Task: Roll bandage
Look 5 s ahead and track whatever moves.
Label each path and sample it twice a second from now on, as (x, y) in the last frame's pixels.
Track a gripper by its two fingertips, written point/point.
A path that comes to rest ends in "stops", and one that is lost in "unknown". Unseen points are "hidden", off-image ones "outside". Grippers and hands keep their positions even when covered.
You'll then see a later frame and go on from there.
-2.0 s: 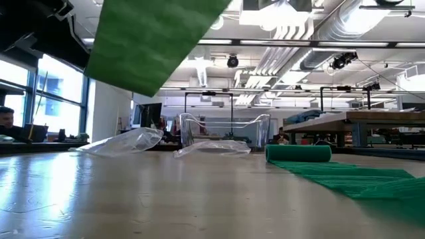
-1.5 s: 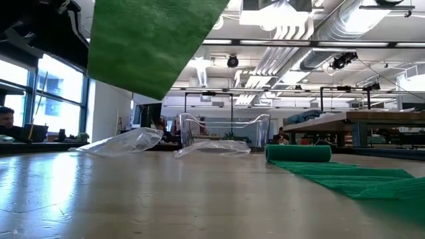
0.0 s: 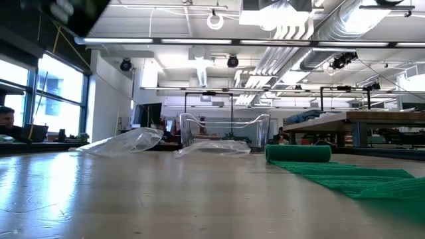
light green bandage: hidden hidden (229, 30) (249, 27) hidden hidden hidden (305, 23) hidden hidden (190, 20)
robot's left gripper: outside outside (165, 30)/(165, 30) (203, 56)/(203, 56) (174, 9)/(174, 9) outside outside outside outside outside (159, 31)/(159, 31)

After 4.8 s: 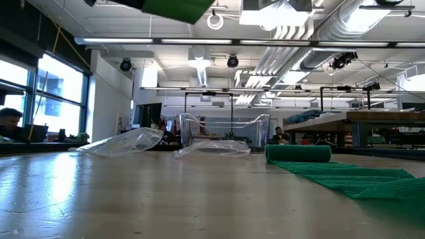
light green bandage: (181, 7) (205, 40) (209, 70) (180, 53) (151, 37) (134, 27) hidden hidden hidden hidden hidden
robot's left gripper: (153, 10)/(153, 10) (164, 71)/(164, 71) (148, 100)/(148, 100) (123, 50)/(123, 50) (109, 37)/(109, 37) (103, 18)/(103, 18) outside outside stops

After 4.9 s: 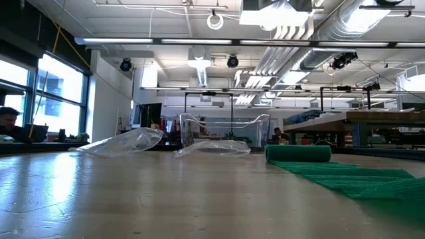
light green bandage: hidden (249, 13) (266, 48) (282, 99) (215, 116) (153, 109) (149, 110) (164, 99) (187, 30) (145, 21) (129, 46)
robot's left gripper: outside outside outside outside outside (122, 12)/(122, 12) (121, 18)/(121, 18) (118, 21)/(118, 21) (114, 24)/(114, 24) (107, 24)/(107, 24) (92, 75)/(92, 75)
robot's right gripper: outside outside (323, 21)/(305, 64) outside outside (286, 134)/(252, 138) (222, 232)/(212, 220) (279, 59)/(278, 60) outside outside outside

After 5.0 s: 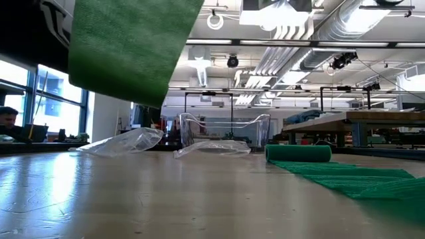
light green bandage: (129, 46) (134, 41) (132, 38) (129, 35) (125, 40) (114, 73) (110, 83) hidden hidden hidden hidden
robot's left gripper: (92, 75)/(92, 75) (99, 62)/(99, 62) (88, 6)/(88, 6) outside (87, 63)/(87, 63) (47, 131)/(47, 131) outside outside stops

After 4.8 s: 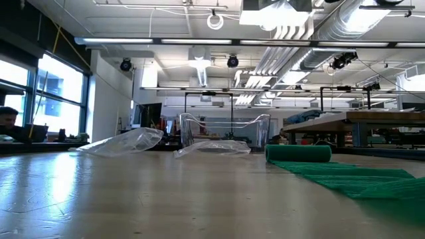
light green bandage: hidden hidden (130, 33) (199, 89) (212, 119) (219, 43) hidden hidden (141, 72) (302, 17) (255, 38)

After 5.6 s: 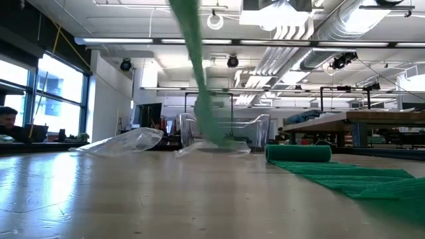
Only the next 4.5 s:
light green bandage: (198, 63) (101, 112) (159, 112) (120, 103) (157, 87) (211, 55) hidden (83, 100) (130, 107) (156, 119)

